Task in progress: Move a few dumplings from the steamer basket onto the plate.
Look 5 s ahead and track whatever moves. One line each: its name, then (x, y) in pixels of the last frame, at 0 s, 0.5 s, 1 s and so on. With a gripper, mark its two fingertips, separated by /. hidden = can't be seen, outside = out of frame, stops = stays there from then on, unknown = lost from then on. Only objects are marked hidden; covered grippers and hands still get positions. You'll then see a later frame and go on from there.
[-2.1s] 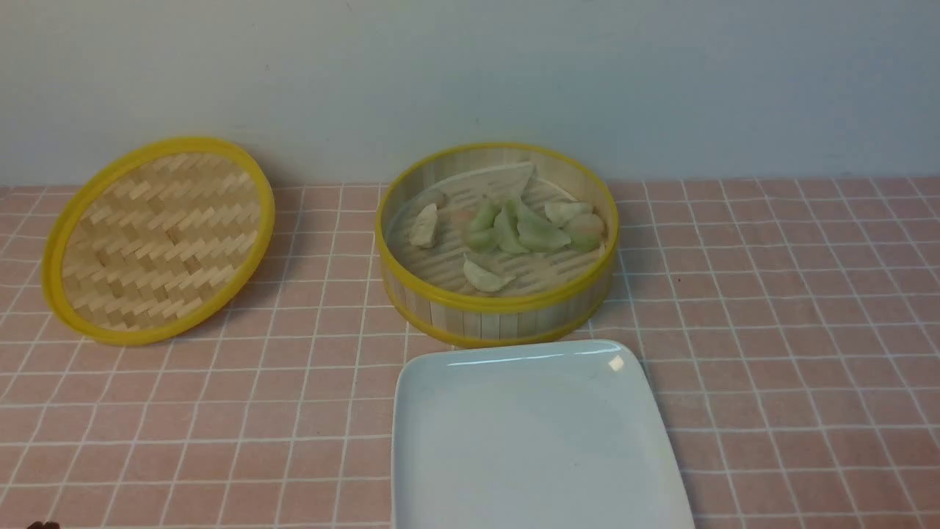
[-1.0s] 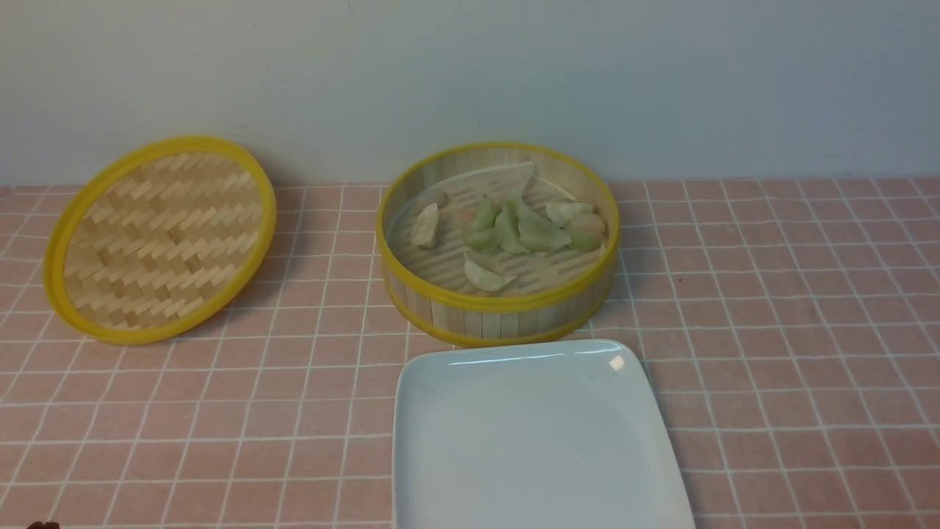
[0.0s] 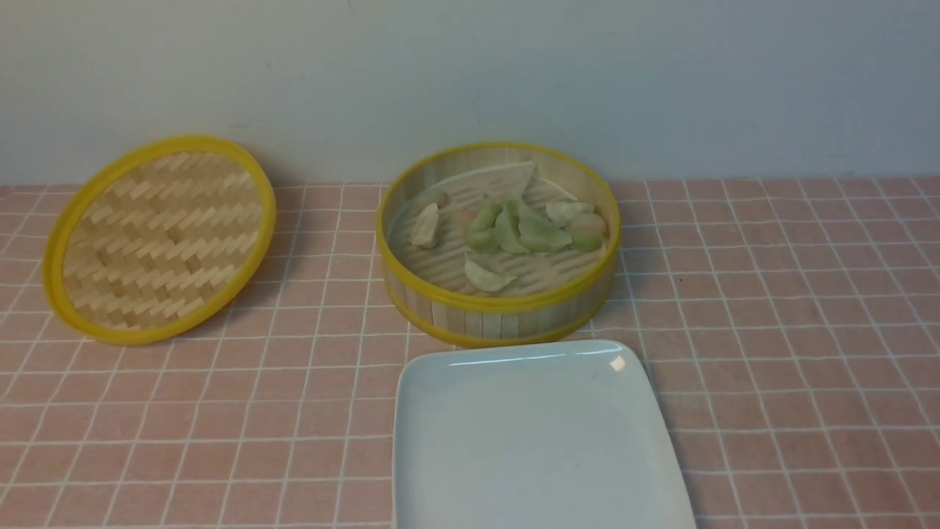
white dumpling: (486, 275) (486, 275) (486, 275) (485, 271) (485, 263) (485, 279) (477, 398) (467, 467) (458, 488) stops
robot's left gripper: outside (70, 280)/(70, 280) (360, 270)/(360, 270) (458, 241)/(476, 249) (473, 267)/(498, 277) (462, 218)/(481, 225) (434, 293)/(457, 301) (461, 444)/(497, 466) (397, 255)/(397, 255) (226, 312)/(226, 312) (171, 320)/(171, 320)
robot's right gripper: outside outside (927, 364)/(927, 364) (927, 366)/(928, 366) (927, 366)/(928, 366) (927, 366)/(928, 366) (911, 362)/(912, 362) (853, 298)/(854, 298) (657, 170)/(658, 170) (525, 215)/(555, 197) (528, 235)/(537, 228)

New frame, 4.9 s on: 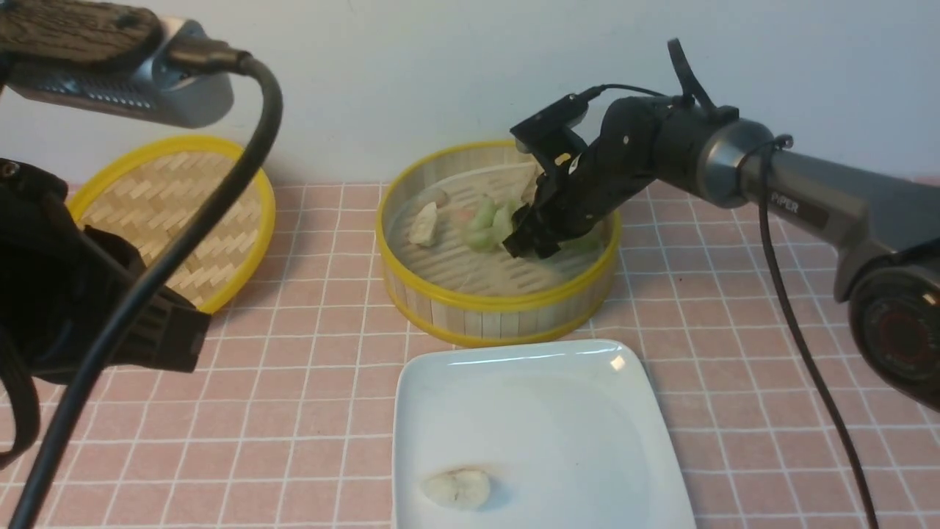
green dumpling: (540, 234) (532, 237) (528, 242) (547, 185) (570, 343) (524, 437) (499, 463) stops
robot's left gripper: (175, 323)/(175, 323) (169, 318)/(169, 318) (160, 312)/(160, 312) (150, 304)/(150, 304) (149, 304)/(149, 304) (152, 306)/(152, 306) (163, 301)/(163, 301) (217, 235)/(217, 235) (147, 295)/(147, 295) (31, 357)/(31, 357) (42, 480)/(42, 480)
robot's right gripper: (520, 246)/(543, 230) (536, 201)/(536, 201) (515, 250)/(539, 237) (535, 200)/(555, 191) (554, 306)/(580, 296) (518, 422)/(571, 406) (750, 259)/(753, 258) outside outside stops

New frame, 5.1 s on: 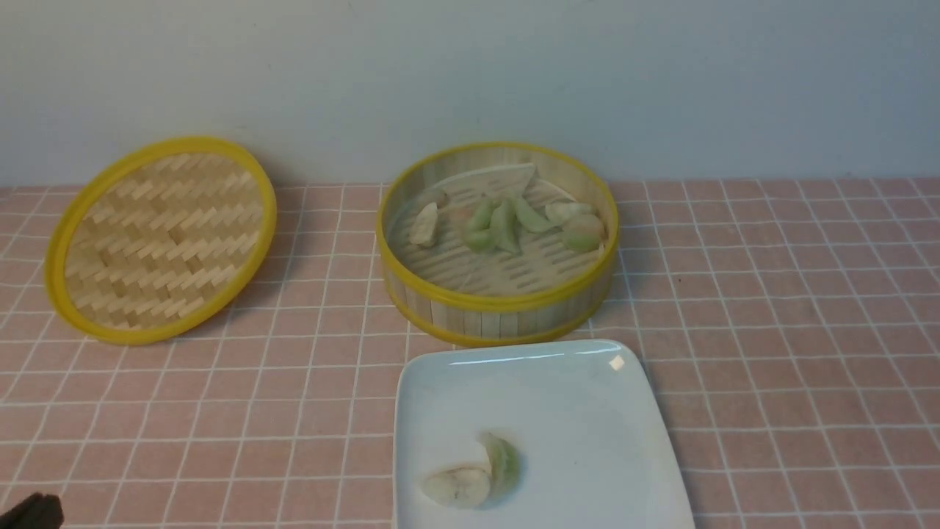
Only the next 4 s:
robot's left gripper: (49, 516)/(49, 516) outside stops

